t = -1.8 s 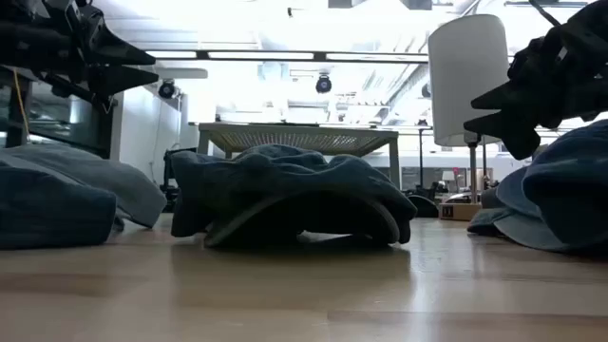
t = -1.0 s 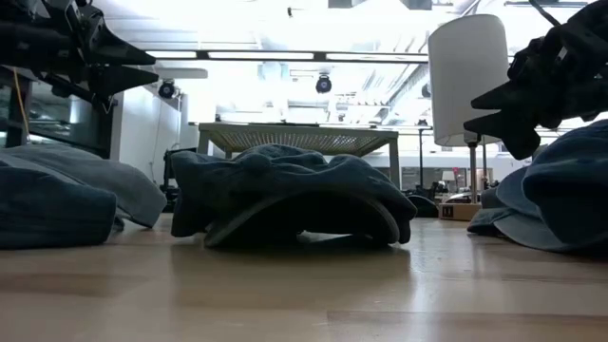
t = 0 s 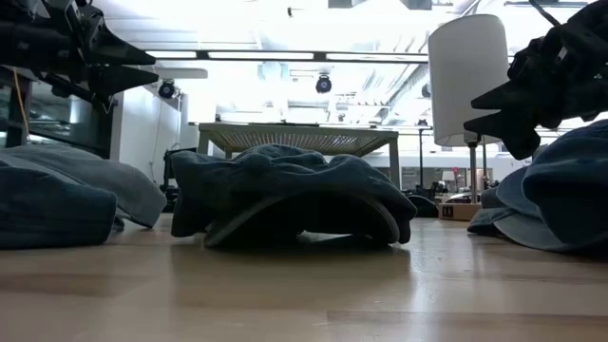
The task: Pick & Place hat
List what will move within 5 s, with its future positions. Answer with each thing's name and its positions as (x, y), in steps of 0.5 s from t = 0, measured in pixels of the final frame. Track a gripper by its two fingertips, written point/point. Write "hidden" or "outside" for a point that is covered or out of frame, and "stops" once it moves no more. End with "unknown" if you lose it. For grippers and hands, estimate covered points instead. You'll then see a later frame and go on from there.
robot's right gripper: (472, 105)/(465, 124) (472, 105)/(465, 124) (472, 105)/(465, 124) (476, 71)/(465, 93) (484, 91)/(488, 106) (537, 101)/(534, 120) (555, 122)/(538, 141) (575, 144)/(556, 163) (566, 150)/(548, 168) (572, 151)/(555, 168) (569, 153)/(568, 154)

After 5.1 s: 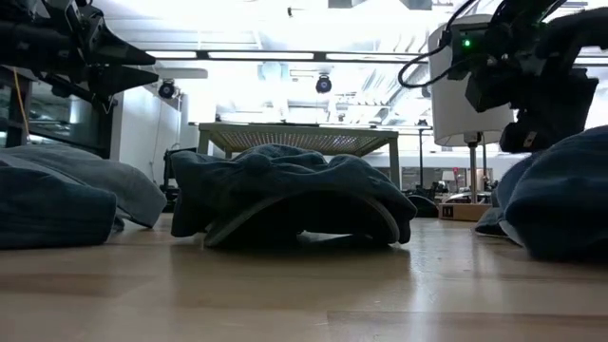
dark navy baseball cap: (578, 193) (522, 127) (463, 68) (454, 48) (403, 58) (368, 36) (349, 20) (341, 12) (335, 13) (331, 13) (327, 13)
robot's left gripper: (160, 79)/(157, 63) (160, 79)/(157, 63) (160, 79)/(157, 63) (160, 79)/(157, 63) (160, 78)/(158, 61) (188, 38)/(185, 17) (247, 4)/outside (261, 19)/outside (267, 14)/outside (266, 17)/outside (269, 13)/outside
robot's right gripper: (571, 144)/(570, 145) (528, 35)/(528, 35) outside outside outside outside outside outside outside outside outside

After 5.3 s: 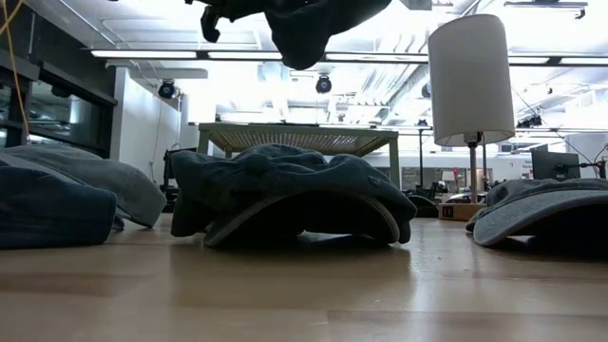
dark navy baseball cap: (325, 12) (318, 26) (280, 16) (258, 22) (268, 59) (260, 77) (263, 90) (266, 103) (269, 112) (271, 117) (271, 117)
robot's left gripper: (273, 6)/(274, 4) outside outside outside (270, 8)/(270, 6) (261, 29)/(261, 28) (268, 67)/(268, 66) (272, 90)/(272, 90) (269, 94)/(271, 93) (262, 82)/(268, 81) (287, 61)/(293, 58)

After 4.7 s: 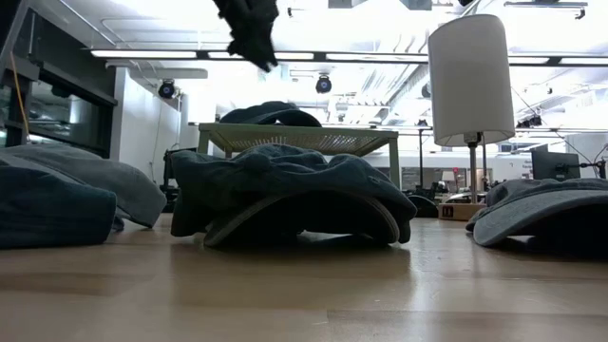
robot's left gripper: (271, 72)/(278, 66) (292, 54)/(300, 55) (295, 73)/(306, 76) (282, 52)/(293, 47) (285, 73)/(299, 72) (295, 83)/(303, 91) (288, 99)/(297, 110) (286, 108)/(294, 117) (286, 111)/(287, 113) (271, 111)/(271, 114) (266, 114)/(265, 117)
robot's right gripper: outside outside outside outside outside/(431, 0) stops

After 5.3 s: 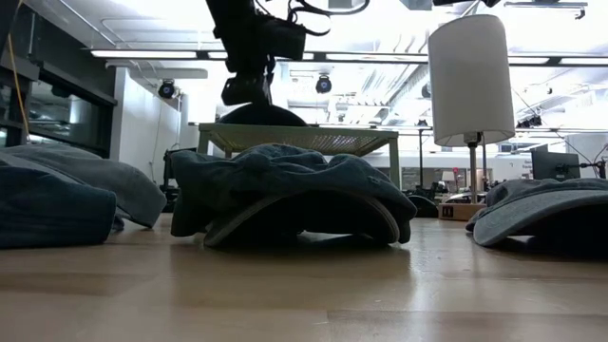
robot's left gripper: (268, 110)/(268, 113) (265, 109)/(264, 112) (262, 110)/(261, 113) (259, 113)/(258, 116) (254, 114)/(253, 117) (258, 112)/(256, 115) (262, 113)/(260, 116) (267, 110)/(260, 123) (273, 84)/(266, 98) (285, 15)/(283, 30) (235, 20)/(238, 26)
robot's right gripper: outside/(432, 3) outside/(432, 3) outside/(432, 2) outside/(432, 2) outside/(432, 1) outside/(432, 1) outside/(432, 0) outside/(433, 3) outside/(435, 5) (490, 39)/(490, 51) (552, 91)/(554, 102)

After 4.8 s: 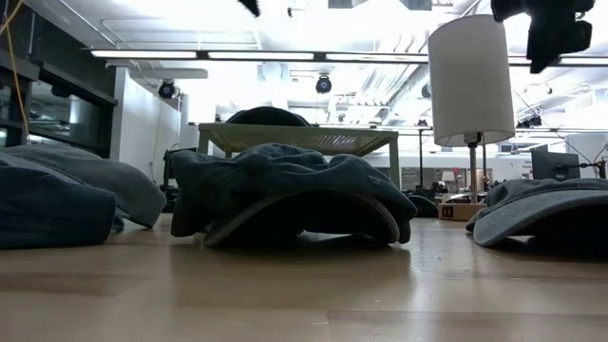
grey baseball cap: (553, 213) (553, 213) (553, 213) (553, 213) (553, 213) (544, 201) (500, 143) (455, 85) (387, 55) (356, 55) (338, 70)
robot's left gripper: (255, 7)/(258, 17) (228, 26)/(233, 31) (224, 41)/(230, 43) (225, 40)/(231, 41) (224, 40)/(231, 41) (224, 39)/(231, 41) (224, 39)/(231, 40) stops
robot's right gripper: (533, 59)/(535, 71) (574, 154)/(580, 164) (579, 197)/(585, 202) (562, 208)/(568, 212) (565, 233)/(571, 234) (569, 225)/(572, 226) (506, 111)/(507, 114) (457, 10)/(456, 15) outside (371, 4)/(369, 6) (356, 18)/(354, 19)

